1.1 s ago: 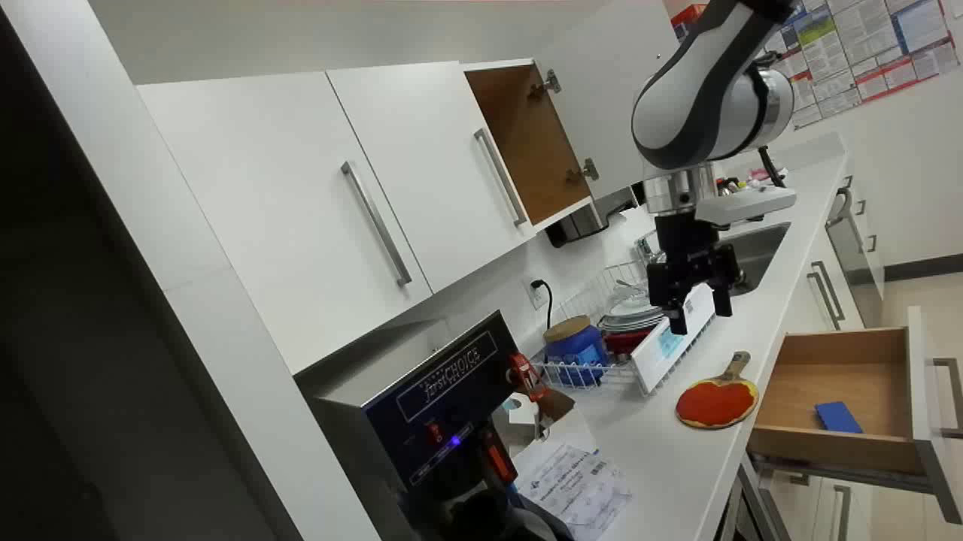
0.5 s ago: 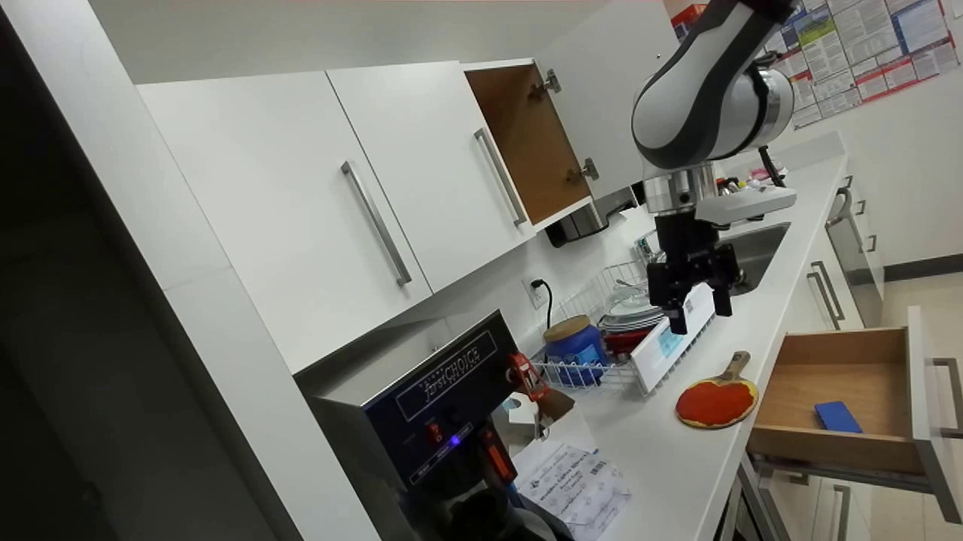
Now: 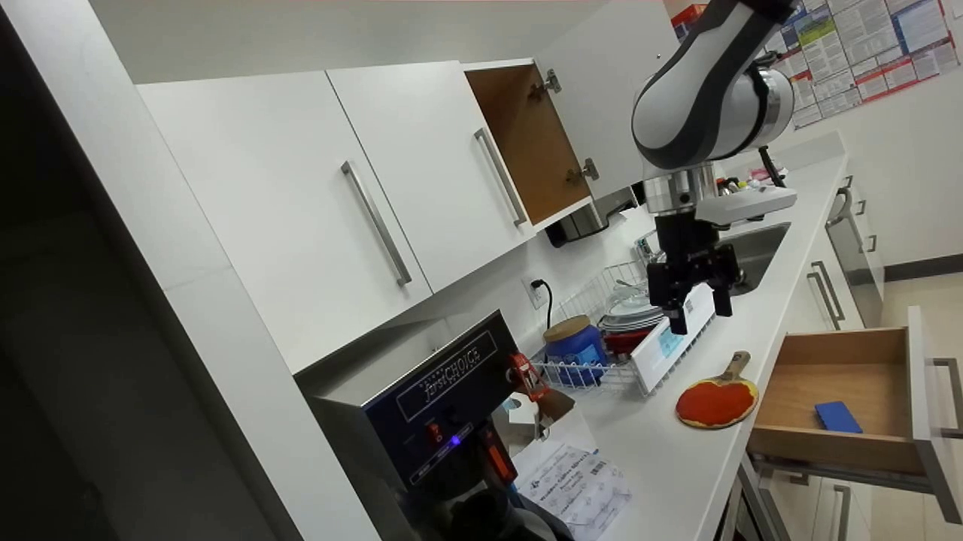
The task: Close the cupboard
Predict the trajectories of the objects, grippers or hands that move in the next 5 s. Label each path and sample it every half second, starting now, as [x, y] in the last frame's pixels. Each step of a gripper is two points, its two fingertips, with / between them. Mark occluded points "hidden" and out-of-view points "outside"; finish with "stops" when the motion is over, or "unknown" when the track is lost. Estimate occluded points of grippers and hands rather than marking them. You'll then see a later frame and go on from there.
gripper: [720, 315]/[680, 332] [717, 303]/[675, 318] [730, 227]/[684, 236] [735, 162]/[689, 166] [745, 152]/[699, 157] [760, 126]/[714, 128] [762, 105]/[719, 102] [758, 107]/[720, 97] [743, 110]/[721, 102] [718, 125]/[717, 124] [706, 139]/[706, 138]

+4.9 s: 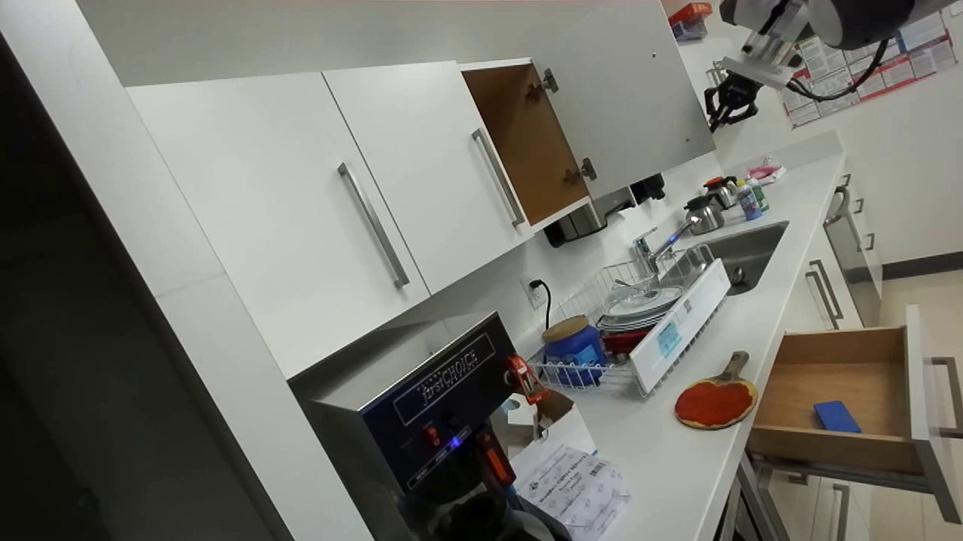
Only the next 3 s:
white cupboard door: [626, 90] [619, 90] [601, 96] [572, 113] [547, 127] [535, 139] [532, 141]
gripper: [710, 135]/[710, 135] [694, 141]/[693, 141] [662, 150]/[662, 149] [606, 170]/[606, 170] [572, 185]/[572, 184] [537, 205]/[537, 205] [597, 214]/[597, 214]

